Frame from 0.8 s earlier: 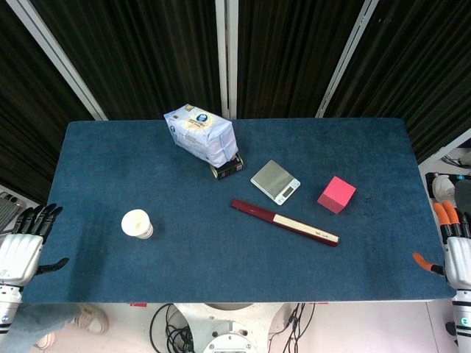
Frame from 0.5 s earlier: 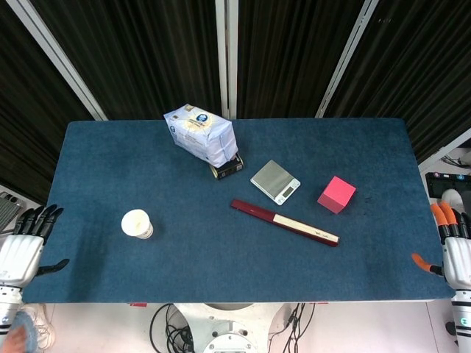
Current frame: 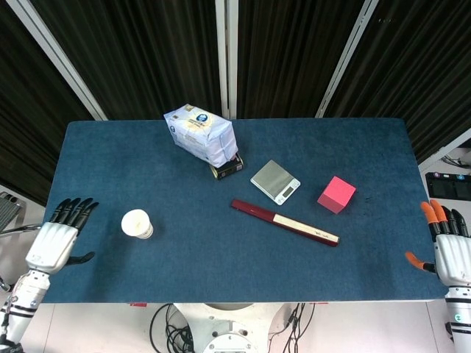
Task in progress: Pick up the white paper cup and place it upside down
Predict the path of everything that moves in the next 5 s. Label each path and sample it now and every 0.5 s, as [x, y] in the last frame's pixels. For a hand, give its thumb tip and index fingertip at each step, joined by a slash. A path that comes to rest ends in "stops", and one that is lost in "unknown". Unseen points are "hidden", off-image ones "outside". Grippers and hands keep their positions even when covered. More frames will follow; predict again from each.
white paper cup: [138, 224] [138, 224] [138, 224] [138, 224] [150, 219] [163, 213] [175, 213] [172, 217] stops
left robot hand: [93, 254]/[98, 204] [131, 249]/[147, 204] [135, 243]/[152, 205] [135, 237]/[149, 210] [147, 231]/[156, 204] [160, 227]/[164, 199] [171, 225]/[173, 199] [170, 231]/[172, 198] [169, 235]/[181, 200] [172, 234]/[190, 204] [174, 230]/[191, 208]
right robot hand: [406, 253]/[422, 203] [403, 253]/[419, 202] [403, 252]/[419, 202] [405, 252]/[422, 202] [406, 249]/[422, 201] [407, 247]/[423, 199] [408, 244]/[426, 197] stops

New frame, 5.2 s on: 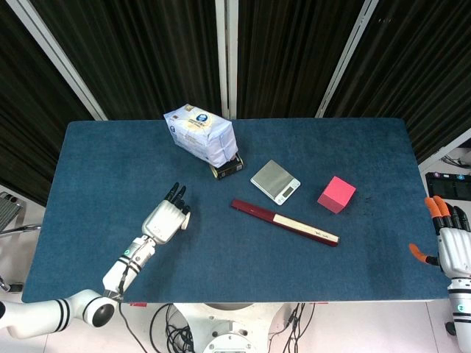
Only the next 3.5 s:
white paper cup: [173, 218] [182, 218] [172, 214] [157, 215] stops
left robot hand: [174, 229]/[189, 209] [180, 231]/[195, 205] [176, 228]/[180, 198] [165, 226]/[160, 198] [166, 228]/[159, 201] [162, 230]/[158, 195] [133, 233]/[127, 191] [98, 240]/[93, 196]

